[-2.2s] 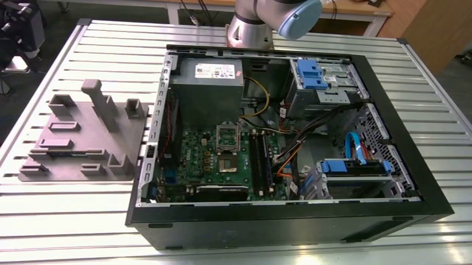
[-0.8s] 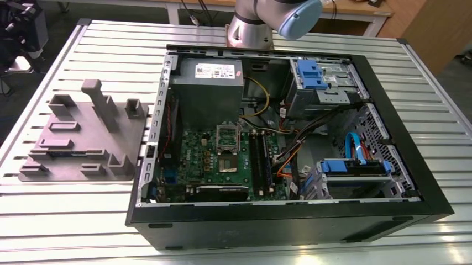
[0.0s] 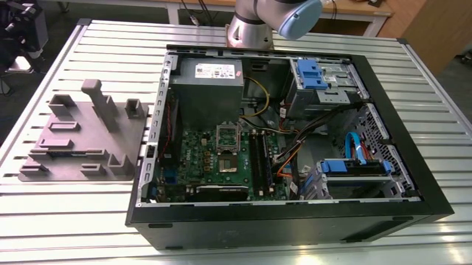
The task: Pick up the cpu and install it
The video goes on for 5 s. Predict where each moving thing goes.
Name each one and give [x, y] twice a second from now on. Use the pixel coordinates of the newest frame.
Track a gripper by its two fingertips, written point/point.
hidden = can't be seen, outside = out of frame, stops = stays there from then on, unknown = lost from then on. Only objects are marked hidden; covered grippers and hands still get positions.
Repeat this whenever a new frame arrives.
square silver CPU chip: [20, 65] [24, 65] [26, 66] [27, 66] [28, 66] [29, 66] [31, 66] [33, 66] [35, 66] stops
gripper: [43, 76]/[19, 75] [48, 76]/[23, 75] [49, 76]/[24, 75] [49, 76]/[25, 75] [51, 76]/[26, 75] [52, 76]/[27, 75] [54, 76]/[30, 75] [56, 76]/[32, 75] stops

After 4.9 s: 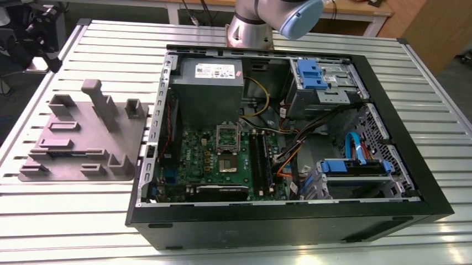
square silver CPU chip: [37, 66] [39, 66] [41, 66] [44, 66] [46, 66] [49, 66] [51, 66] [51, 66] [54, 66] [58, 66] [61, 66]
gripper: [59, 76]/[35, 75] [60, 76]/[35, 75] [60, 76]/[36, 75] [61, 76]/[37, 75] [68, 76]/[44, 75] [68, 76]/[44, 75] [72, 76]/[48, 75] [72, 76]/[48, 75] [74, 76]/[50, 75] [79, 76]/[55, 75] [82, 76]/[58, 75]

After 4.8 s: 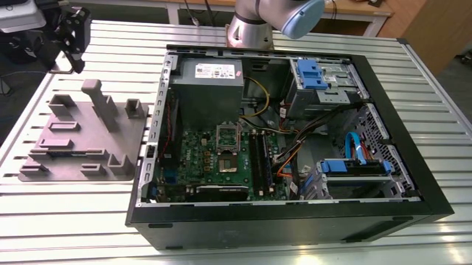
square silver CPU chip: [60, 66] [63, 66] [65, 66] [67, 66] [68, 66] [69, 66] [70, 66] [71, 66] stops
gripper: [81, 76]/[57, 75] [84, 76]/[60, 75] [86, 76]/[62, 75] [87, 76]/[63, 75] [88, 76]/[64, 75] [89, 76]/[65, 75] [89, 76]/[65, 75] [90, 76]/[66, 75] stops

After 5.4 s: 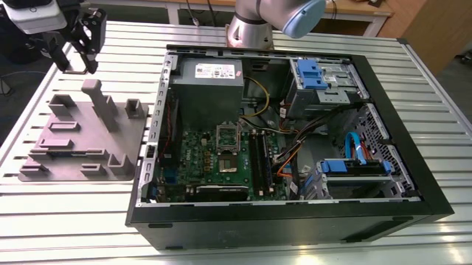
square silver CPU chip: [75, 66] [77, 67] [79, 67] [82, 67] [87, 67] [89, 67] [90, 67] [91, 67] [92, 67] stops
gripper: [95, 76]/[71, 75] [96, 76]/[72, 75] [97, 76]/[73, 75] [100, 76]/[76, 75] [107, 76]/[83, 75] [107, 76]/[84, 75] [108, 76]/[84, 75] [109, 76]/[85, 75] stops

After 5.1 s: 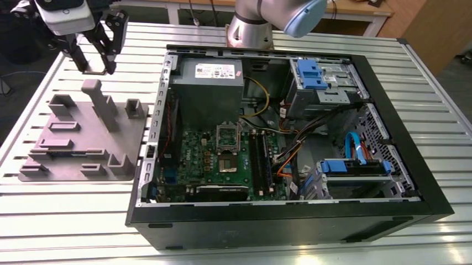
square silver CPU chip: [95, 67] [96, 67] [98, 67] [99, 67] [100, 67] [101, 67] [101, 67] [103, 67] stops
gripper: [113, 76]/[89, 75] [114, 76]/[90, 75] [115, 76]/[91, 75] [116, 76]/[92, 75] [117, 76]/[93, 75] [118, 76]/[94, 75] [119, 76]/[95, 75] [120, 76]/[96, 75] stops

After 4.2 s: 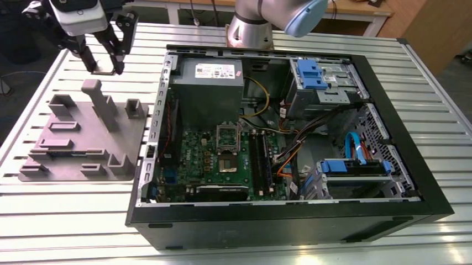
square silver CPU chip: [104, 67] [105, 67] [107, 67] [109, 67] [111, 67] [113, 68] [114, 68] [115, 68] stops
gripper: [121, 76]/[97, 75] [122, 76]/[98, 75] [124, 76]/[101, 75] [127, 76]/[103, 75] [128, 76]/[105, 75] [129, 76]/[106, 75] [130, 76]/[107, 75] [132, 76]/[108, 75] stops

